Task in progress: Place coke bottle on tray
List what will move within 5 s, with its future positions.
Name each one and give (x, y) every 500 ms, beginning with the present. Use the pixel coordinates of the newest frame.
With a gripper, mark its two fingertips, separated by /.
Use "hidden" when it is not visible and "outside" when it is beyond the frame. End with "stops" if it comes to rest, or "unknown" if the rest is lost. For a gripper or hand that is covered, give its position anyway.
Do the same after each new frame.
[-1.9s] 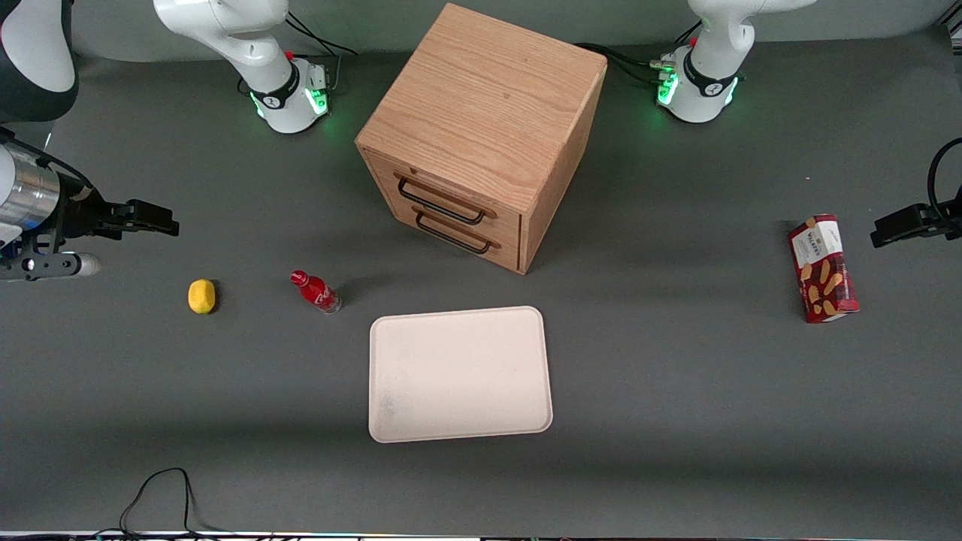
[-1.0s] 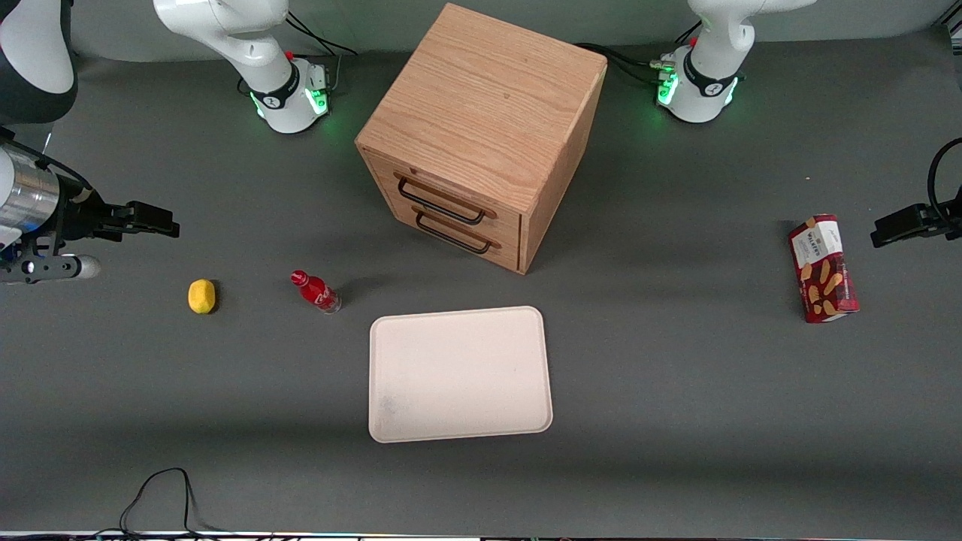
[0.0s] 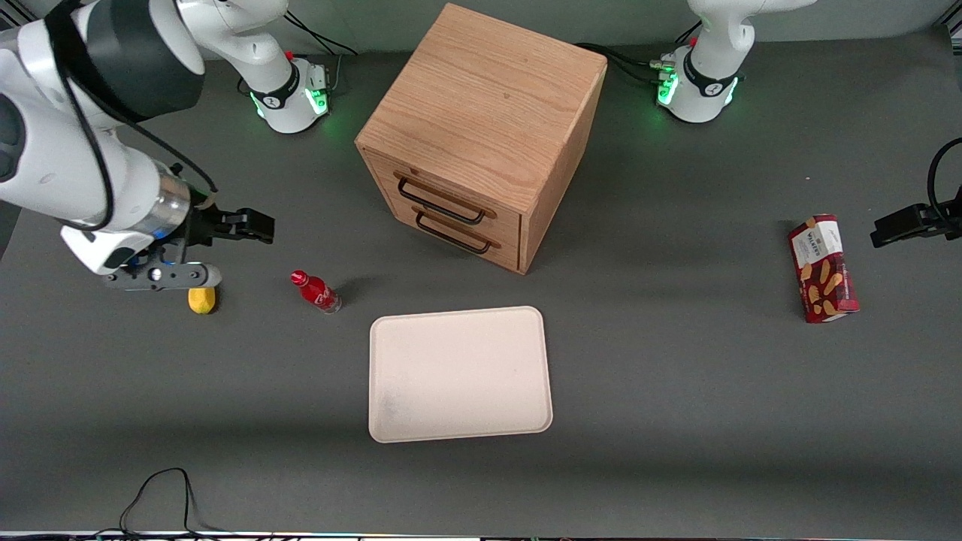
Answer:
red coke bottle: (317, 292) (317, 292) (317, 292) (317, 292) (317, 292) (317, 292) (317, 292) (312, 287) (284, 262) (257, 238) (257, 257)
gripper: (213, 240)/(269, 237) (222, 227)/(278, 224) (228, 233)/(282, 231) (247, 258)/(294, 256) (270, 270)/(313, 268) (280, 279)/(321, 276) (288, 281)/(318, 278) (297, 281)/(311, 279) (284, 264)/(299, 263) (224, 221)/(241, 220) (223, 244)/(241, 243)

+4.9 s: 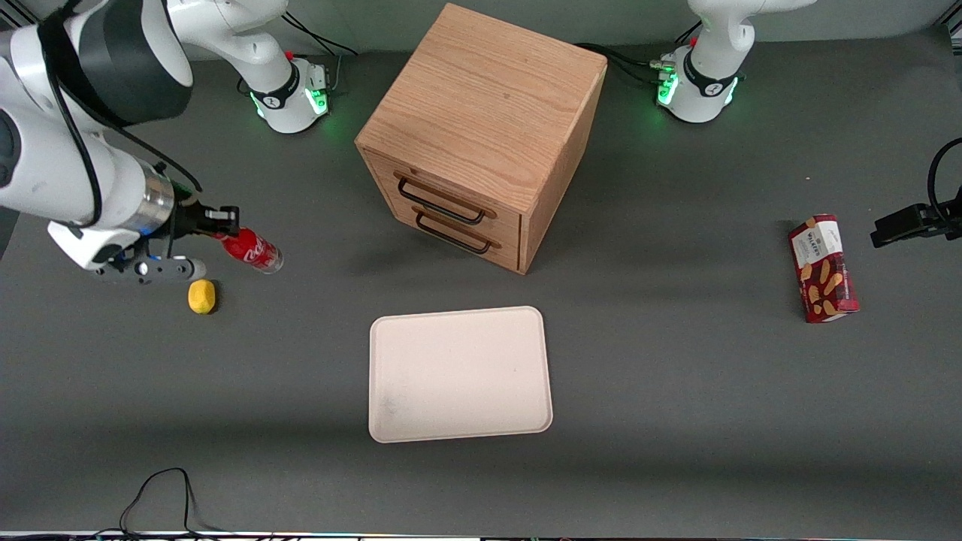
red coke bottle: (250, 248) (289, 295) (326, 338) (348, 361) (370, 383) (381, 398) (383, 405) stops
gripper: (218, 233)/(237, 232) (258, 289)/(276, 291) (305, 329)/(322, 330) (338, 354)/(353, 355) (354, 368)/(369, 370) (360, 383)/(374, 386) (361, 388)/(376, 391) (351, 387)/(382, 395) (344, 385)/(387, 396) (344, 385)/(387, 396) (313, 354)/(359, 364)

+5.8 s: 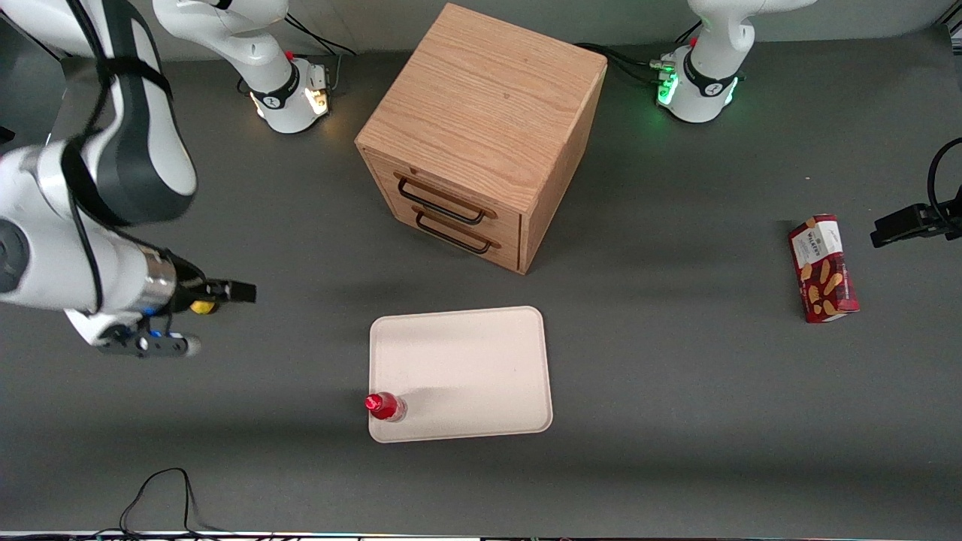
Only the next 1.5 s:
gripper: (204, 295)/(254, 297) (176, 234)/(226, 231) (153, 225)/(203, 221) (134, 214)/(187, 211)

